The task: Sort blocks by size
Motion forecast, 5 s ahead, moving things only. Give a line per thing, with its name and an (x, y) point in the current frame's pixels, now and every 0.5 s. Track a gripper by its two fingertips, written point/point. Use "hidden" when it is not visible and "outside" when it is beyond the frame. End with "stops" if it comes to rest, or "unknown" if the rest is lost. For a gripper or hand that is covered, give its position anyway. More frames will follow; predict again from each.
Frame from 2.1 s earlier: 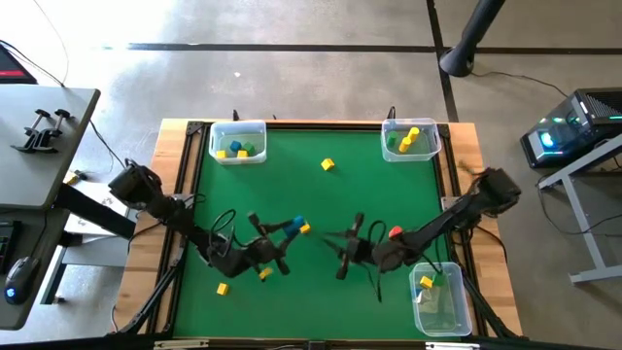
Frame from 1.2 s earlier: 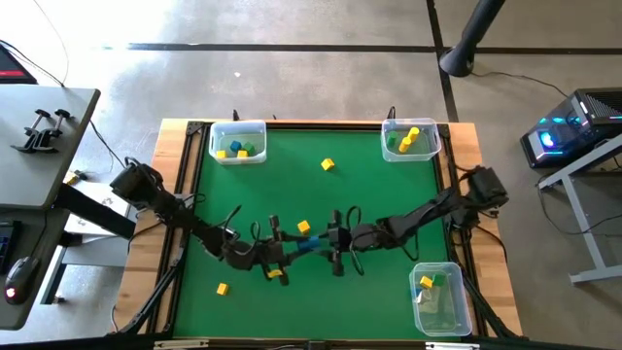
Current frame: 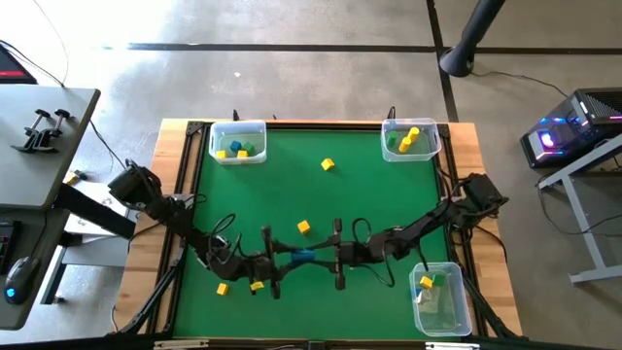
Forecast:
blue cylinder block: (303, 257) (356, 194) hidden hidden hidden (417, 148) stops
robot's left gripper: (306, 249)/(307, 260) (287, 225)/(295, 239) (289, 221)/(297, 235) (289, 219)/(297, 233) (289, 219)/(297, 233) (289, 219)/(297, 233) (294, 224)/(301, 239) (302, 221)/(309, 237) (310, 238)/(313, 255) (305, 223)/(309, 237) (299, 219)/(305, 236)
robot's right gripper: (307, 263)/(306, 253) (356, 201)/(360, 194) (413, 142)/(420, 139) (415, 149)/(422, 145) (417, 146)/(424, 141) (403, 134)/(412, 129) (361, 188)/(364, 180) (350, 230)/(351, 218) (332, 252)/(332, 241) (309, 252)/(310, 241) (315, 239)/(318, 228)

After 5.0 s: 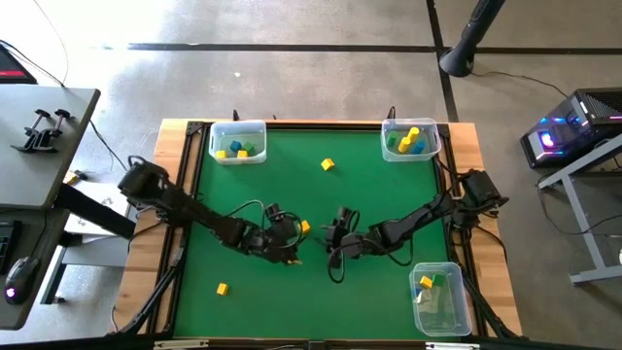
yellow cube block: (303, 227) (303, 227) (302, 226) (283, 204) hidden hidden (243, 145) stops
robot's left gripper: (299, 219)/(305, 236) (304, 216)/(311, 230) (304, 220)/(308, 227) (270, 173)/(275, 179) (241, 140)/(247, 144) (236, 132)/(246, 137) (251, 143)/(262, 150) (274, 178)/(283, 188) (284, 196)/(291, 207) (278, 240)/(280, 254) (209, 276)/(215, 290)

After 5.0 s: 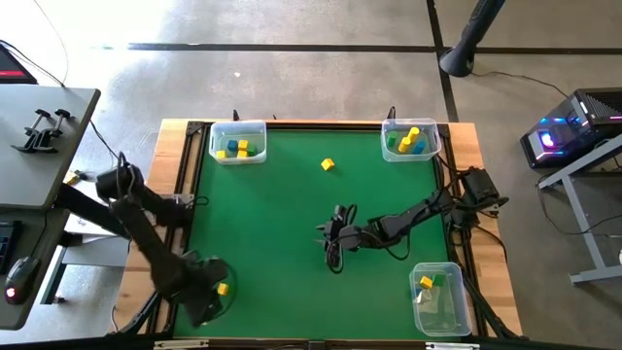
yellow triangular block: (223, 289) (223, 289) hidden hidden (242, 278) (274, 258) (292, 249) (295, 245) (297, 241) (309, 239) (335, 243)
robot's left gripper: (209, 276)/(215, 290) (211, 282)/(221, 292) (219, 283)/(229, 292) (216, 287)/(223, 295) (243, 276)/(244, 278) (280, 263)/(280, 263) (289, 252)/(289, 253) (294, 246)/(294, 247) (296, 243)/(296, 243) stops
robot's right gripper: (312, 239)/(315, 229) (311, 238)/(313, 228) (311, 241)/(313, 231) (312, 241)/(313, 231) (311, 246)/(311, 235) (304, 258)/(303, 246) (296, 259)/(292, 240) (297, 252)/(296, 236) (297, 247)/(296, 238) (299, 242)/(299, 234) (340, 249)/(340, 240)

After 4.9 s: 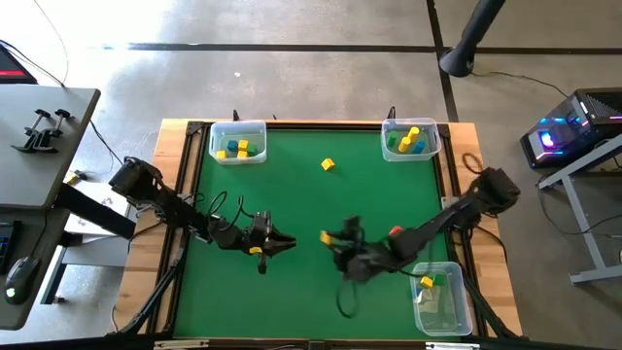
yellow triangular block: (326, 237) (372, 268) (418, 299) hidden hidden (429, 305) stops
red cylinder block: (396, 232) (396, 232) (396, 232) (396, 232) (396, 232) (396, 232) (396, 232) (396, 232) (396, 233) (363, 229) (334, 218)
robot's right gripper: (325, 242)/(325, 234) (409, 300)/(411, 292) (435, 307)/(441, 298) (430, 297)/(438, 288) (393, 275)/(395, 263) (386, 249)/(393, 235) (391, 235)/(402, 222) (391, 233)/(398, 225) (393, 233)/(397, 227) (379, 229)/(384, 222) (332, 224)/(333, 215)

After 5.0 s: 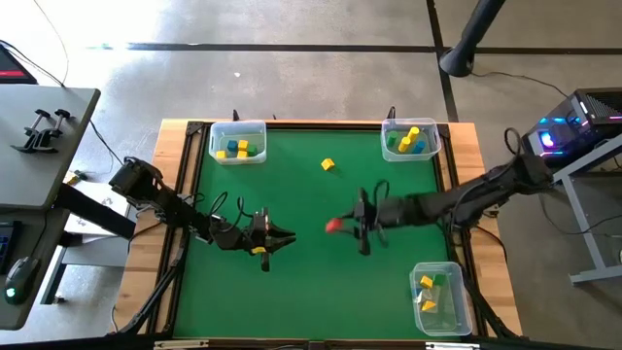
red cylinder block: (333, 226) (353, 165) (382, 150) (396, 144) hidden hidden (390, 147) stops
robot's left gripper: (296, 235)/(296, 239) (296, 237)/(296, 240) (296, 236)/(296, 240) (295, 235)/(296, 239) (295, 235)/(296, 238) (295, 235)/(296, 238) (295, 235)/(296, 238) (295, 228)/(296, 232) (305, 208)/(307, 211) (315, 176)/(319, 183) (321, 166)/(329, 178)
robot's right gripper: (335, 228)/(335, 220) (362, 144)/(368, 138) (392, 141)/(398, 138) (394, 142)/(401, 140) (388, 146)/(394, 143) (387, 146)/(397, 143) (392, 137)/(402, 133) (373, 163)/(380, 155) (362, 214)/(369, 203) (352, 229)/(358, 220) (348, 227)/(354, 218)

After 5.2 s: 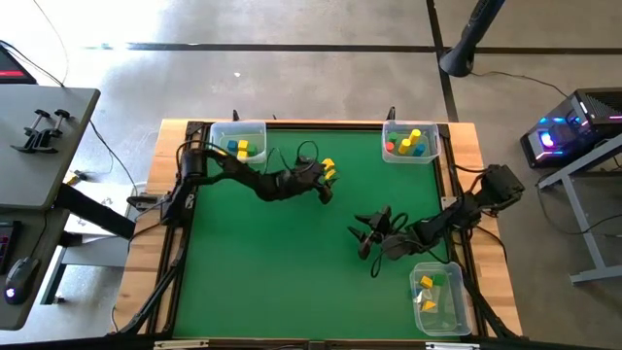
yellow triangular block: (328, 164) (328, 164) (328, 164) (333, 168) (335, 178) (335, 191) (336, 204) (335, 227) (333, 250) (330, 261) (329, 262)
robot's left gripper: (327, 166)/(336, 178) (325, 156)/(335, 168) (324, 158)/(333, 168) (328, 162)/(336, 172) (333, 173)/(339, 183) (338, 186)/(341, 195) (337, 204)/(338, 212) (342, 228)/(342, 234) (337, 247)/(336, 254) (335, 260)/(333, 268) (335, 253)/(331, 266)
robot's right gripper: (348, 227)/(354, 218) (348, 227)/(354, 218) (348, 227)/(354, 218) (348, 227)/(354, 218) (348, 232)/(354, 222) (348, 249)/(352, 237) (354, 252)/(357, 239) (352, 265)/(352, 251) (342, 262)/(341, 253) (325, 259)/(324, 254) (328, 259)/(327, 255)

